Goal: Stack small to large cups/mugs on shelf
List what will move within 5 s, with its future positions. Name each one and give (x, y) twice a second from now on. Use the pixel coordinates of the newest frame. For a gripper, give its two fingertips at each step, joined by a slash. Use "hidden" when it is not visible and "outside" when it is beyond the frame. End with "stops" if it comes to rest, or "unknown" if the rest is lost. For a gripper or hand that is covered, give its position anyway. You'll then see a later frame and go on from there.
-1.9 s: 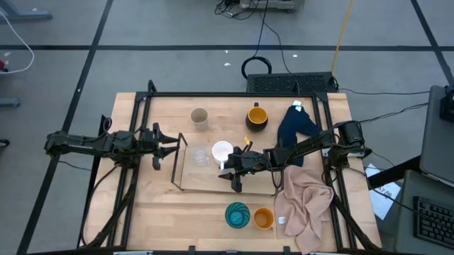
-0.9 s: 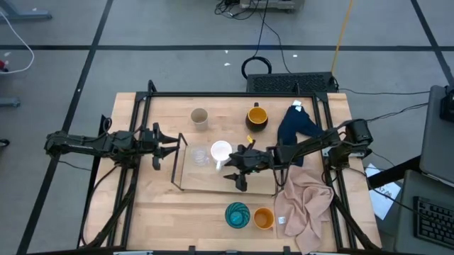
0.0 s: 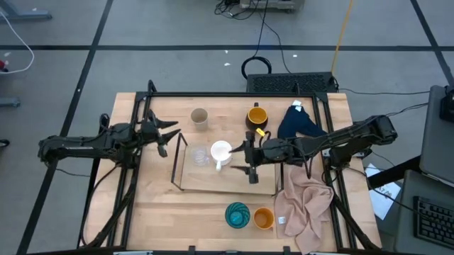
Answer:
beige cup: (200, 119) (200, 119) (200, 119) (200, 119) (200, 119) (199, 119) (197, 120) (202, 114) (208, 123) (210, 134) (210, 137)
robot's left gripper: (179, 122)/(181, 129) (186, 107)/(188, 114) (192, 104)/(194, 109) (195, 110)/(196, 116) (193, 109)/(195, 114) (194, 113)/(196, 117) (195, 115)/(195, 115) (197, 104)/(197, 104) (210, 115)/(210, 115) (211, 125)/(211, 126) (211, 125)/(211, 125)
robot's right gripper: (229, 165)/(229, 152) (235, 143)/(238, 131) (241, 148)/(243, 136) (242, 150)/(243, 138) (242, 150)/(243, 138) (242, 150)/(243, 138) (242, 150)/(243, 138) (242, 149)/(244, 136) (243, 147)/(245, 135) (233, 147)/(235, 131) (222, 149)/(223, 130)

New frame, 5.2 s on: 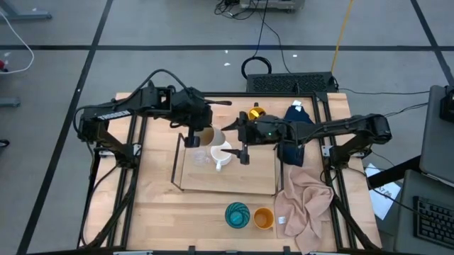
beige cup: (211, 137) (212, 139) (212, 139) (212, 138) (212, 138) (213, 138) (214, 134) (220, 128) (251, 115) (258, 121) (261, 123)
robot's left gripper: (211, 125)/(211, 125) (213, 126)/(213, 126) (212, 126)/(212, 126) (212, 126)/(212, 126) (213, 125)/(212, 127) (213, 119)/(213, 127) (209, 111)/(209, 123) (187, 104)/(189, 115) (155, 106)/(158, 118) (162, 121)/(164, 132) (165, 125)/(167, 136)
robot's right gripper: (221, 149)/(221, 130) (213, 151)/(212, 133) (210, 152)/(210, 134) (210, 150)/(210, 136) (210, 150)/(210, 136) (211, 148)/(211, 134) (212, 146)/(212, 132) (216, 136)/(218, 123) (245, 125)/(249, 112) (255, 134)/(260, 121) (257, 136)/(258, 124)

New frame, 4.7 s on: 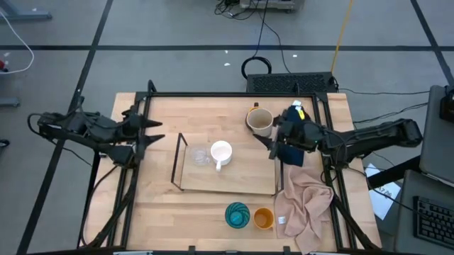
beige cup: (260, 123) (261, 123) (262, 123) (263, 123) (260, 126) (256, 129) (256, 133) (257, 138) (253, 140) (251, 142) (250, 145)
robot's left gripper: (164, 124)/(166, 135) (165, 123)/(168, 133) (167, 121)/(170, 131) (168, 119)/(172, 130) (169, 120)/(173, 131) (169, 121)/(174, 132) (170, 122)/(174, 133) (173, 123)/(177, 133) (199, 126)/(201, 139) (227, 134)/(225, 146) (239, 142)/(235, 154)
robot's right gripper: (253, 133)/(257, 120) (261, 137)/(258, 124) (259, 134)/(258, 122) (254, 132)/(259, 119) (248, 129)/(259, 119) (243, 136)/(253, 125) (252, 140)/(262, 130) (247, 145)/(255, 134) (245, 150)/(252, 138) (244, 152)/(250, 140) (244, 153)/(250, 142)

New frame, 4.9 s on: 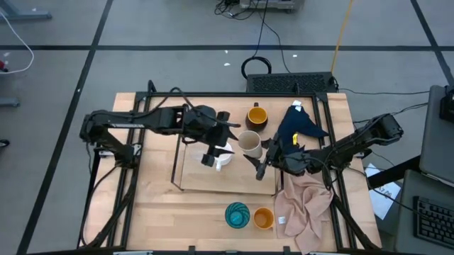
beige cup: (250, 145) (250, 145) (249, 146) (249, 144) (249, 140) (250, 137) (251, 136) (249, 143) (247, 150) (248, 153) (248, 154)
robot's left gripper: (238, 140)/(235, 151) (243, 142)/(239, 154) (246, 143)/(242, 153) (243, 149)/(243, 150) (244, 147)/(244, 147) (243, 141)/(243, 141) (244, 143)/(244, 143) (245, 147)/(245, 147) (244, 154)/(244, 154) (245, 158)/(245, 158) (245, 160)/(245, 160)
robot's right gripper: (244, 153)/(250, 142) (243, 155)/(248, 143) (243, 156)/(248, 144) (242, 157)/(247, 144) (243, 158)/(249, 143) (260, 148)/(266, 133) (275, 130)/(285, 115) (275, 128)/(286, 113) (280, 123)/(292, 109) stops

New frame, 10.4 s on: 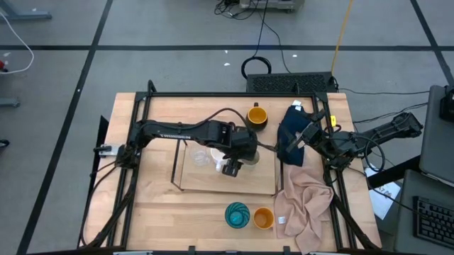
robot's left gripper: (247, 150)/(243, 163) (218, 135)/(217, 149) (159, 123)/(162, 138) (170, 156)/(169, 169) (171, 142)/(173, 155) (166, 141)/(165, 154) stops
robot's right gripper: (280, 123)/(291, 110) (279, 128)/(290, 113) (284, 137)/(294, 121) (287, 136)/(297, 120) (287, 135)/(297, 120) (287, 135)/(298, 119) (285, 156)/(294, 138) (285, 182)/(296, 162) (282, 195)/(292, 175) (279, 160)/(281, 141) (298, 147)/(299, 132)

